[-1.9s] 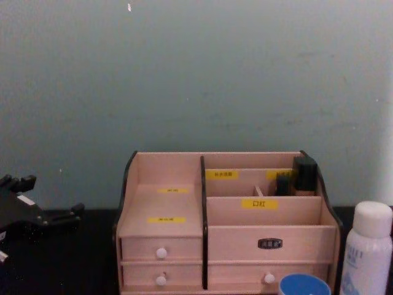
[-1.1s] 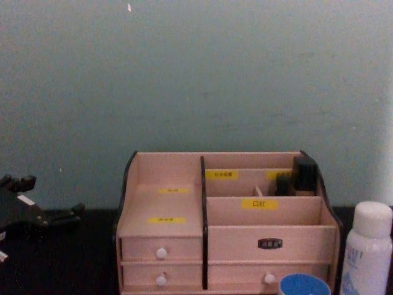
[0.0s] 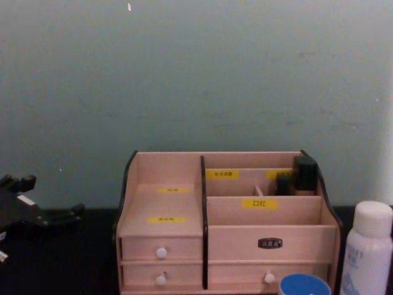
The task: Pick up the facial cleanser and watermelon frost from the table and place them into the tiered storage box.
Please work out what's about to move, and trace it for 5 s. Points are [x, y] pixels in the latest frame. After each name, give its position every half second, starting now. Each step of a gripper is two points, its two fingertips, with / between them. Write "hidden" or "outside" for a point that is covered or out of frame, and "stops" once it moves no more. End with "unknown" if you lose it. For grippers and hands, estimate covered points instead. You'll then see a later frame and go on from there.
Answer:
white spray bottle: [367, 265] [367, 265] [367, 265] [367, 265] [367, 265] [367, 265] [367, 265] [365, 266] [361, 229] [357, 182] [333, 143]
robot's right gripper: [386, 214]/outside outside outside [374, 277]/outside [355, 267]/[390, 240] [343, 268]/[378, 241] [345, 267]/[376, 242] [350, 262]/[371, 246] [361, 250]/[381, 234] [365, 178]/[385, 166] [317, 122]/[337, 116]

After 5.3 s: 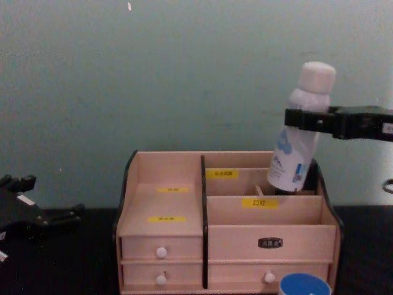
white spray bottle: [302, 127] [279, 131] [256, 135] [244, 141] [241, 153] [242, 166] [242, 172] [242, 175] stops
robot's right gripper: [289, 116]/[309, 111] [260, 119]/[279, 115] [242, 126]/[261, 121] [232, 133]/[251, 127] [229, 145]/[248, 140] [230, 158]/[249, 152] [230, 167]/[249, 160] [228, 167]/[252, 159] [225, 168]/[257, 157] [233, 135]/[267, 124] [275, 162]/[309, 147]

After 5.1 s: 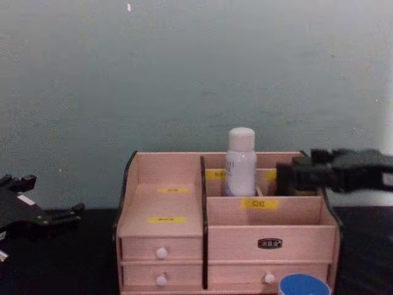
robot's right gripper: [283, 175]/[316, 159] [305, 248]/[337, 221] [309, 293]/[338, 258] outside/[335, 271] outside/[327, 272] outside/[319, 275] outside/[315, 278] outside/[315, 278] outside/[315, 277] outside/[314, 278] outside/[310, 282]

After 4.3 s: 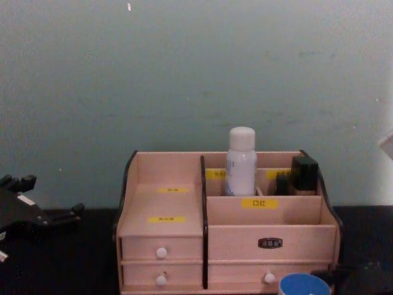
frosted jar with blue lid: [303, 294] [302, 294] [301, 294] [300, 293] [298, 275] [275, 223] [228, 181] [185, 161] [169, 167] [168, 180] [168, 187]
robot's right gripper: outside/[315, 277] outside/[311, 282] outside/[310, 282] outside/[310, 283] [295, 277]/[313, 251] [269, 216]/[288, 195] [219, 172]/[240, 155] [174, 151]/[196, 136] [159, 158]/[181, 147] [158, 171]/[181, 161] [159, 179]/[181, 168]

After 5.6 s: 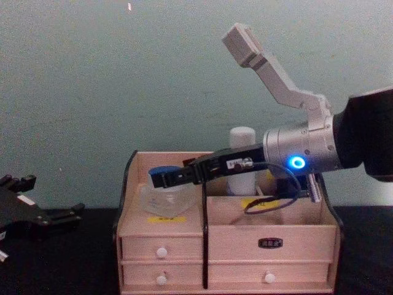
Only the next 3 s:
robot's right gripper: [156, 181]/[186, 166] [155, 181]/[187, 166] [158, 132]/[191, 119] [229, 78]/[266, 67] [323, 105]/[366, 97] [344, 140]/[391, 133] [348, 172]/outside

